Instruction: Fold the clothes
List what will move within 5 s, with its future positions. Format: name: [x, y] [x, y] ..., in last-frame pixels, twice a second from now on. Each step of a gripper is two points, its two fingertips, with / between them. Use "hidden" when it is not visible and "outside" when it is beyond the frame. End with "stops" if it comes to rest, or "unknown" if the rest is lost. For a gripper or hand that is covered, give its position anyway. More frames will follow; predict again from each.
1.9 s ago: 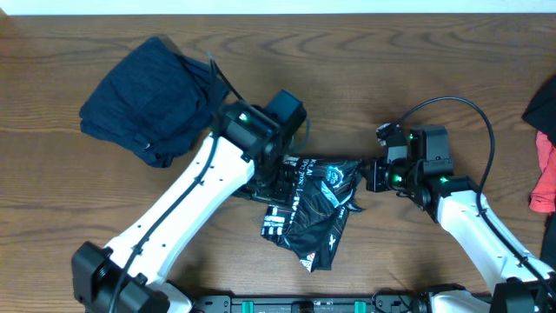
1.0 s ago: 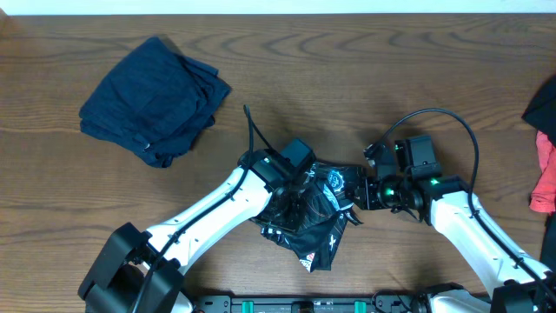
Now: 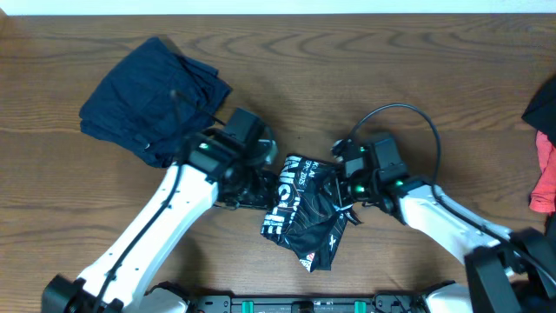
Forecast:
robot's left gripper: [255, 200]/[277, 202] [248, 198]/[273, 200] [245, 194]/[275, 197] [245, 192]/[276, 196] [243, 192]/[280, 196] [258, 198]/[294, 200] [272, 218]/[273, 218] [291, 220]/[292, 220] [278, 217]/[278, 217] [271, 161]/[274, 160] [237, 196]/[267, 182]
robot's right gripper: [316, 189]/[321, 187] [333, 214]/[333, 214] [351, 228]/[363, 227] [341, 239]/[346, 239] [332, 240]/[343, 238] [339, 196]/[347, 198] [330, 186]/[343, 186] [336, 176]/[344, 176] [354, 205]/[356, 205] [356, 204]/[363, 206] [343, 186]/[350, 185]

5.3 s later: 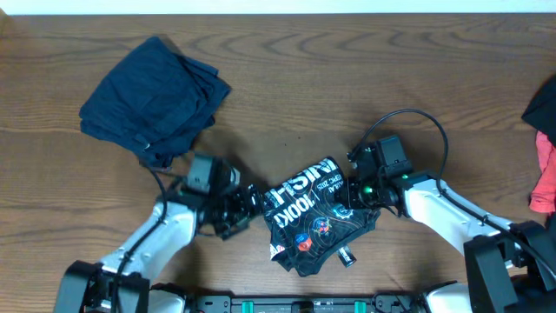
black printed T-shirt: [318, 215] [318, 215] [318, 211] [318, 208] [318, 208] [307, 195] [255, 105] [175, 80] [155, 89] stops
robot's left gripper: [249, 224]/[274, 206] [277, 240]/[296, 221] [281, 220]/[292, 213] [278, 209]/[298, 203] [294, 205]/[295, 204] [303, 189]/[304, 190] [243, 83]/[244, 84] [147, 73]/[148, 73] [100, 119]/[123, 96] [132, 135]/[167, 127] [144, 215]/[196, 218]
robot's right gripper: [335, 197]/[338, 197] [335, 204]/[338, 205] [335, 205]/[337, 205] [336, 205]/[337, 205] [336, 205]/[337, 205] [343, 183]/[347, 183] [349, 182]/[353, 181] [350, 187]/[354, 187] [351, 189]/[354, 189] [364, 155]/[368, 155] [370, 152]/[415, 139]

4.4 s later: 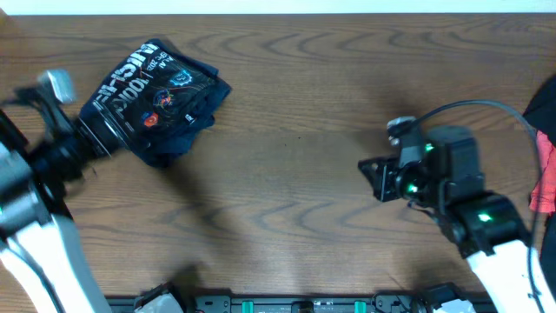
robot's left gripper: [119, 118]/[149, 106] [148, 214]/[200, 218] [139, 213]/[192, 215] [139, 213]/[192, 215] [138, 212]/[191, 214] [138, 212]/[191, 214] [138, 212]/[191, 214] [138, 212]/[191, 214] [138, 212]/[191, 214] [141, 142]/[196, 154] [163, 162]/[213, 177]
robot's right gripper: [360, 162]/[363, 162] [373, 150]/[411, 139] [370, 159]/[415, 147] [372, 148]/[420, 127] [386, 175]/[437, 150] [373, 193]/[418, 173] [373, 185]/[417, 166] [371, 188]/[414, 171] stops

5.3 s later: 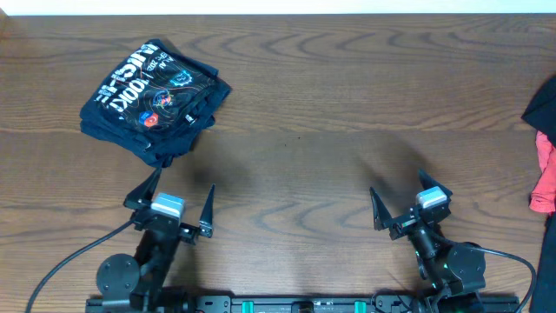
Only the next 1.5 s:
robot's left gripper: [163, 169]/[213, 184] [175, 171]/[220, 184] stops

